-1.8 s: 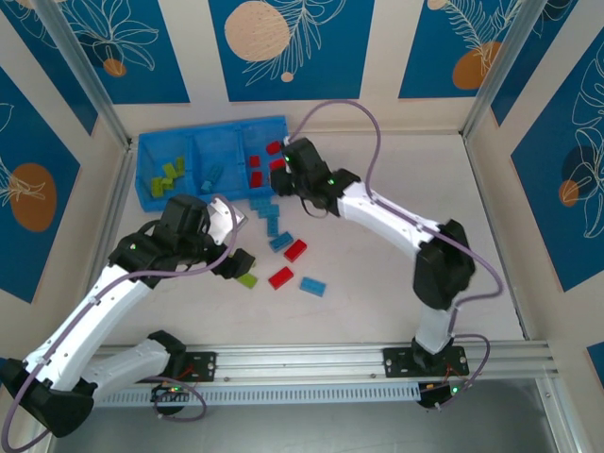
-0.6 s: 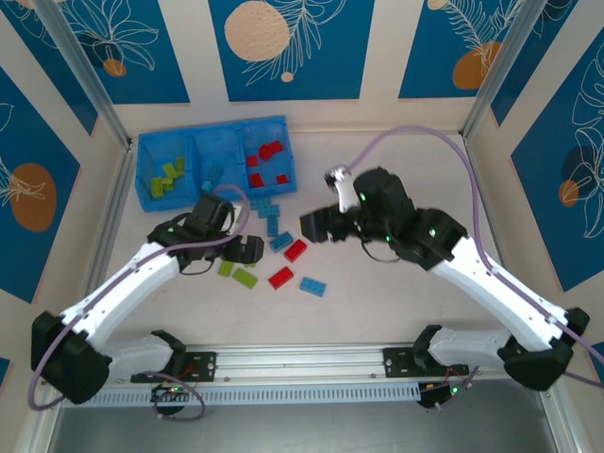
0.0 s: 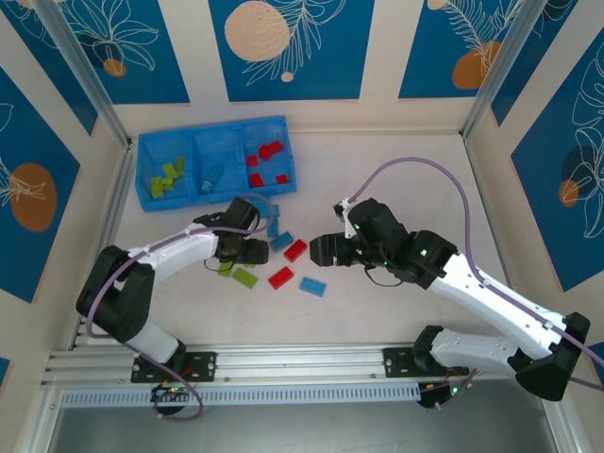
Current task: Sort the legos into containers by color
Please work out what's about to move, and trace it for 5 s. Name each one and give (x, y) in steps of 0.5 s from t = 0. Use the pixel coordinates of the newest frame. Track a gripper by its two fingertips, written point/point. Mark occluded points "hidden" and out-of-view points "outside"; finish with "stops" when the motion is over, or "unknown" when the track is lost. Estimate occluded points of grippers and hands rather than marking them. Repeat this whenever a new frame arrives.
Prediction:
green lego brick: (246, 260) hidden hidden (177, 185) (174, 189) stops
blue lego brick: (273, 226) (273, 226) (273, 226) (273, 226) (273, 226) (273, 226) (273, 226) (256, 205) (235, 179) (222, 163) (222, 164)
robot's left gripper: (238, 256)/(261, 257) (241, 253)/(250, 253) (165, 156)/(173, 152) (158, 165)/(172, 155) (208, 186)/(223, 179) (256, 221)/(280, 218) (266, 224)/(281, 223) (266, 222)/(274, 222) (208, 153)/(218, 150) (203, 148)/(221, 144) (225, 198)/(244, 205)
robot's right gripper: (313, 248)/(337, 243) (310, 248)/(334, 243) (309, 248)/(333, 243) (318, 248)/(341, 245) (312, 244)/(338, 243) (305, 245)/(331, 244) (311, 241)/(337, 240) (311, 241)/(337, 240) (312, 243)/(339, 242) (317, 249)/(344, 249) (294, 256)/(326, 252)

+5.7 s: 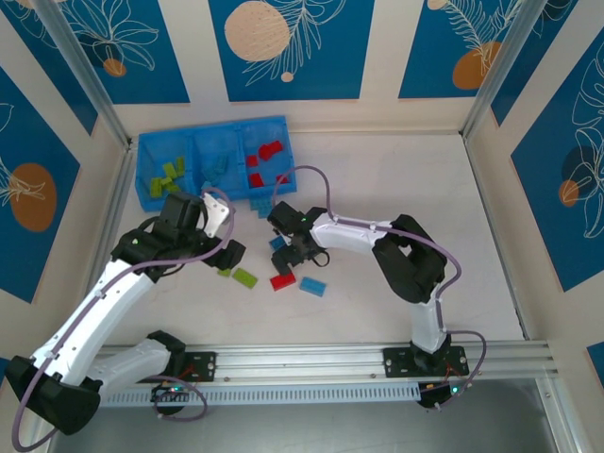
green lego brick: (226, 264) (226, 264) (226, 264) (226, 264) (226, 264) (226, 264) hidden hidden hidden (169, 165) hidden
robot's left gripper: (208, 230)/(239, 248) (205, 228)/(237, 247) (203, 227)/(235, 246) (195, 225)/(229, 243) (195, 231)/(230, 240) (215, 262)/(246, 263) (219, 265)/(237, 266) (221, 257)/(231, 257) (175, 163)/(183, 160) (156, 154)/(171, 147) (207, 166)/(223, 162)
robot's right gripper: (287, 266)/(312, 247) (290, 254)/(304, 242) (275, 194)/(293, 183) (257, 160)/(279, 146) (266, 166)/(288, 152) (312, 245)/(344, 231) (314, 252)/(344, 241) (281, 267)/(305, 258) (275, 267)/(300, 258) (278, 259)/(306, 251) (296, 265)/(327, 251)

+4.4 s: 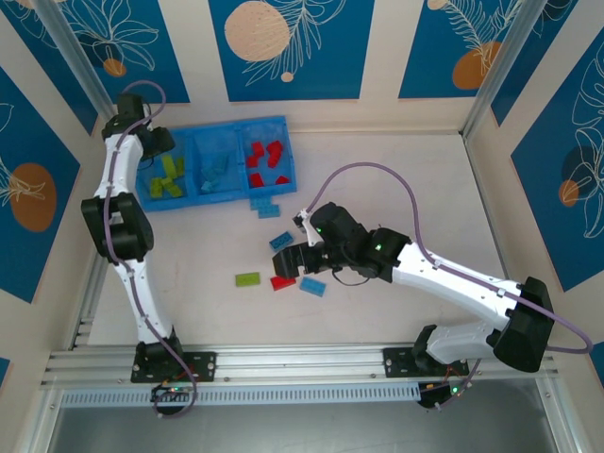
light blue lego brick: (312, 286) (312, 286) (312, 287) (304, 266) (288, 223) hidden hidden hidden (225, 186) stops
robot's left gripper: (154, 151)/(168, 145) (177, 161)/(191, 152) (239, 220)/(261, 228) (216, 237)/(244, 252) (212, 234)/(242, 255) (192, 230)/(227, 246) (188, 229)/(224, 245) (188, 229)/(224, 245) (189, 229)/(225, 245) (190, 230)/(226, 245) (197, 234)/(231, 250)
robot's right gripper: (277, 264)/(302, 256) (289, 256)/(322, 246) (305, 298)/(327, 275) (312, 294)/(319, 286) (279, 220)/(288, 214) (221, 171)/(228, 167) (213, 170)/(228, 163) (261, 217)/(281, 208) (273, 291)/(303, 280) (273, 285)/(294, 277) (276, 251)/(296, 247)

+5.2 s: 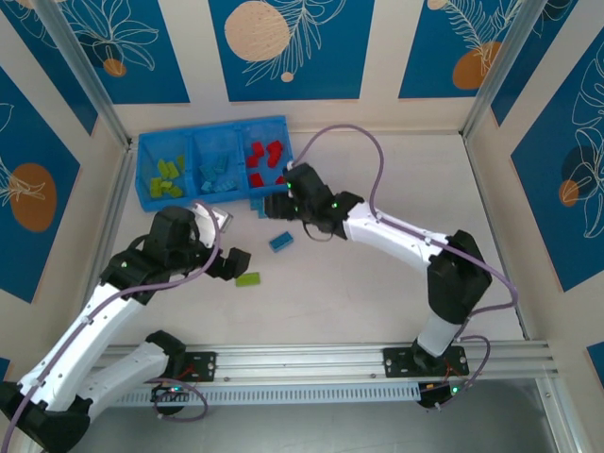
green lego brick: (247, 279) (247, 279) (247, 279) hidden hidden hidden hidden hidden (176, 183) stops
robot's left gripper: (216, 238)/(246, 254) (220, 240)/(250, 245) (219, 267)/(250, 263) (223, 284)/(257, 281) (233, 282)/(261, 279) (234, 279)/(254, 277) (171, 194)/(188, 181) (159, 172)/(175, 154) (165, 169)/(182, 150) (255, 209)/(279, 218) (275, 235)/(290, 245)
robot's right gripper: (271, 204)/(290, 202) (252, 141)/(273, 140) (257, 154)/(284, 150) (283, 228)/(311, 220) (296, 248)/(325, 239) (291, 250)/(319, 241) (298, 243)/(325, 238) (307, 244)/(333, 240) (313, 245)/(340, 243) (324, 239)/(351, 240) (328, 244)/(355, 245)

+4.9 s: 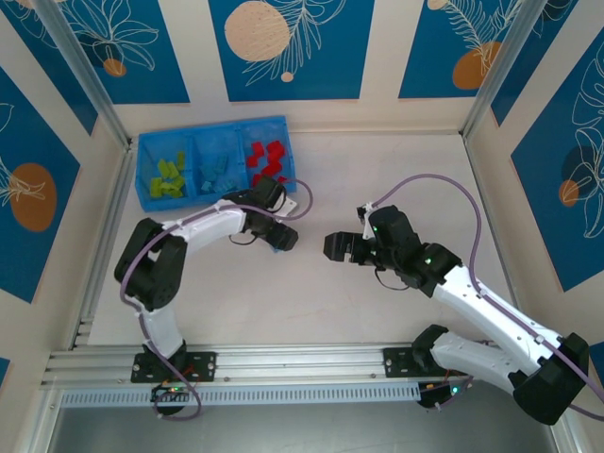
blue lego brick: (281, 242) hidden hidden (216, 161) (227, 175) stops
robot's left gripper: (274, 232)/(291, 242) (277, 241)/(283, 246) (248, 197)/(256, 199) (211, 146)/(222, 145) (209, 156)/(224, 155) (219, 205)/(241, 217) (212, 207)/(243, 226) (210, 213)/(241, 232) (192, 210)/(227, 227) stops
robot's right gripper: (327, 243)/(354, 245) (328, 245)/(355, 247) (316, 247)/(341, 247) (317, 247)/(341, 248) (314, 246)/(339, 247) (269, 221)/(299, 218) (256, 217)/(284, 212) (262, 217)/(277, 214) (237, 199)/(262, 192) (246, 215)/(275, 207) (247, 212)/(268, 207)

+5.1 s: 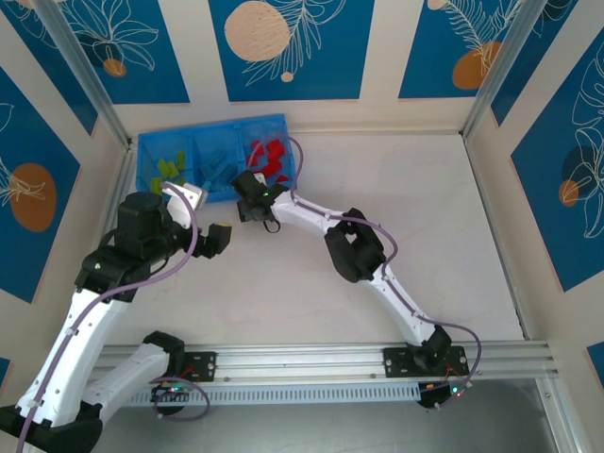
blue lego brick: hidden hidden hidden (255, 203) (255, 203) hidden hidden hidden hidden hidden (221, 168)
robot's left gripper: (191, 210)/(226, 225) (191, 210)/(226, 225) (188, 209)/(223, 223) (186, 207)/(222, 220) (209, 218)/(242, 216) (238, 213)/(268, 210) (241, 205)/(271, 201) (246, 207)/(269, 203) (243, 216)/(264, 212) (205, 150)/(227, 143) (201, 153)/(232, 144)
robot's right gripper: (248, 212)/(266, 207) (242, 207)/(261, 202) (201, 164)/(220, 156) (200, 165)/(224, 151) (283, 190)/(316, 183) (324, 229)/(359, 229) (329, 228)/(363, 229) (334, 231)/(368, 233) (332, 231)/(367, 234) (332, 231)/(366, 234) (350, 240)/(384, 244)

